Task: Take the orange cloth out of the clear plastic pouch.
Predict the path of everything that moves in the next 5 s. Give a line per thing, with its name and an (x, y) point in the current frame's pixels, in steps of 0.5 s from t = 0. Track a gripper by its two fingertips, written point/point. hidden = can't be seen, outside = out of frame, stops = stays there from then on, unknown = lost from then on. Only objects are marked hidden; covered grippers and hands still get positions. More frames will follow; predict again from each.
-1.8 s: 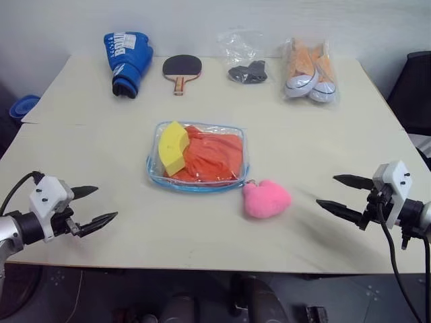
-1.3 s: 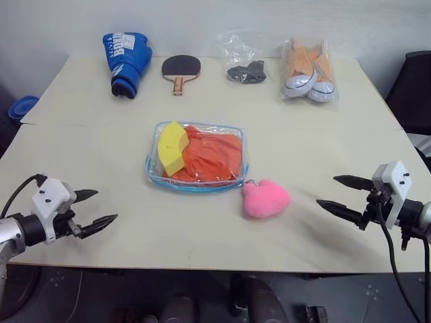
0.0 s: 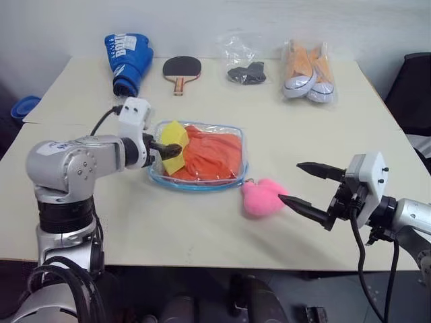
yellow foam block: (172, 147) (176, 145) (179, 143) (156, 141) (65, 139) (56, 151) (48, 162) (42, 170) (42, 170) hidden (46, 168)
clear plastic pouch with blue trim: (198, 157) (198, 156) (198, 155) (194, 155) (184, 153) (184, 153) (184, 152) (184, 152) (184, 152) (185, 155) (191, 163)
orange cloth: (205, 156) (205, 155) (205, 155) (201, 155) (191, 154) (190, 154) (190, 153) (189, 153) (189, 153) (190, 155) (196, 163)
left gripper: (174, 146)/(182, 149) (180, 146)/(188, 151) (183, 142)/(191, 148) (156, 139)/(163, 145) (67, 139)/(75, 143) (62, 127)/(78, 133) (57, 114)/(80, 124) (86, 123)/(103, 143) (140, 152)/(139, 178) (149, 168)/(147, 179) (156, 184)/(155, 187)
right gripper: (296, 165)/(277, 195) (292, 169)/(274, 200) (289, 171)/(272, 203) (286, 168)/(270, 200) (272, 163)/(260, 197) (270, 164)/(259, 198) (268, 165)/(258, 199) (269, 168)/(259, 202) (275, 172)/(263, 205) (278, 174)/(265, 206) (283, 180)/(270, 211)

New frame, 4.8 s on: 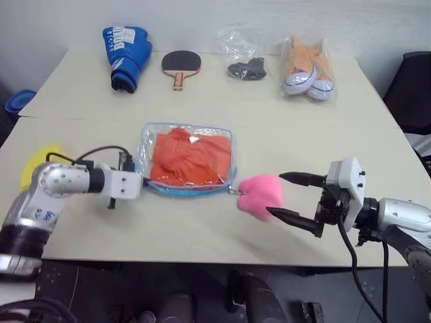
clear plastic pouch with blue trim: (186, 159) (199, 170) (206, 179) (206, 180) (206, 180) (206, 180) (206, 180) (207, 179) (207, 179) (209, 178) (211, 178)
orange cloth: (191, 159) (204, 170) (211, 178) (211, 178) (211, 178) (211, 178) (211, 178) (211, 178) (211, 178) (214, 176) (215, 176)
pink plush keychain: (261, 196) (274, 202) (283, 205) (284, 205) (287, 205) (271, 203) (237, 222) (234, 225) (234, 224) (236, 223) (239, 222)
left gripper: (151, 180)/(150, 182) (164, 191)/(163, 194) (169, 199)/(168, 204) (163, 192)/(165, 211) (165, 168)/(166, 187) (181, 183)/(181, 205) (185, 188)/(186, 209) (201, 196)/(201, 217) (226, 210)/(224, 227) (226, 204)/(225, 223) (227, 212)/(229, 216)
right gripper: (279, 176)/(266, 208) (288, 186)/(275, 217) (296, 191)/(278, 217) (310, 194)/(288, 209) (301, 201)/(287, 210) (286, 201)/(283, 210) (245, 214)/(251, 223) (230, 207)/(242, 238) (230, 201)/(241, 234) (272, 182)/(267, 223) (282, 180)/(275, 216)

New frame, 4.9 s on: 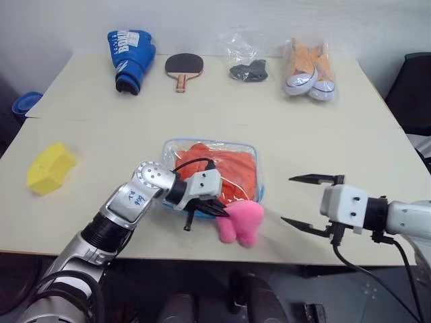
clear plastic pouch with blue trim: (211, 178) (209, 177) (208, 176) (217, 175) (234, 172) (239, 169) (234, 175) stops
orange cloth: (215, 176) (215, 176) (215, 176) (224, 175) (238, 172) (242, 171) (239, 175) stops
pink plush keychain: (240, 221) (236, 222) (235, 225) (213, 214) (168, 190) (135, 155) (135, 173) (142, 173) (149, 173) (153, 173) (154, 173)
left gripper: (228, 211)/(230, 216) (223, 213)/(225, 218) (221, 216)/(223, 221) (198, 209)/(200, 214) (153, 190)/(155, 192) (121, 156)/(122, 158) (121, 173)/(121, 175) (121, 153)/(125, 163) (122, 134)/(130, 150) (156, 133)/(158, 162) (189, 166)/(178, 192)
right gripper: (288, 179)/(280, 217) (255, 186)/(257, 212) (253, 195)/(254, 203) (262, 198)/(263, 201) (276, 200)/(277, 202) (283, 202)/(284, 204) (277, 201)/(278, 203) (286, 192)/(281, 208) (294, 183)/(284, 213) (298, 181)/(284, 219) (296, 186)/(280, 223)

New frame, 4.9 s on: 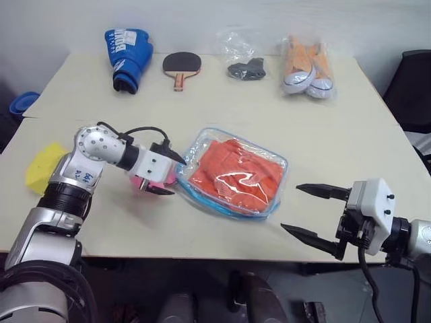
clear plastic pouch with blue trim: (233, 174) (239, 174) (246, 175) (253, 171) (255, 170) (257, 169) (257, 168) (253, 164) (253, 162) (258, 163) (257, 160)
orange cloth: (237, 174) (243, 174) (249, 174) (256, 171) (256, 170) (257, 169) (257, 168) (255, 164) (254, 162) (260, 166) (273, 200)
pink plush keychain: (153, 173) (157, 173) (162, 174) (175, 179) (179, 181) (183, 183) (184, 184) (186, 184) (186, 185) (189, 186) (185, 181)
left gripper: (187, 165)/(175, 193) (196, 170)/(191, 189) (206, 176)/(206, 185) (219, 178)/(221, 182) (221, 176)/(225, 180) (224, 174)/(228, 178) (225, 174)/(229, 178) (226, 174)/(229, 178) (227, 172)/(230, 176) (228, 167)/(231, 171) (219, 160)/(221, 164)
right gripper: (296, 187)/(280, 224) (295, 184)/(278, 220) (295, 181)/(276, 216) (287, 180)/(267, 209) (275, 181)/(259, 202) (264, 182)/(251, 195) (260, 176)/(248, 187) (256, 171)/(247, 179) (253, 172)/(250, 176) (265, 183)/(263, 185) (288, 206)/(288, 209)

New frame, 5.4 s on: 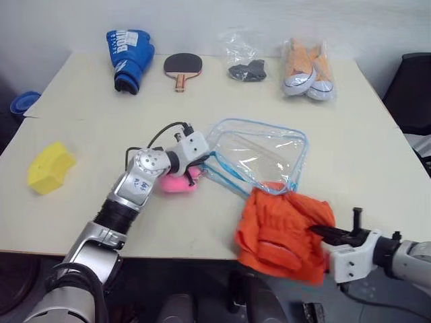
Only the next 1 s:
clear plastic pouch with blue trim: (255, 157) (236, 153) (238, 155)
orange cloth: (285, 232) (356, 186) (371, 178)
pink plush keychain: (179, 177) (167, 178) (166, 178)
left gripper: (209, 154)/(211, 157) (201, 167)/(202, 169) (204, 165)/(208, 180)
right gripper: (309, 227)/(310, 230) (375, 189)/(374, 192) (392, 182)/(379, 201)

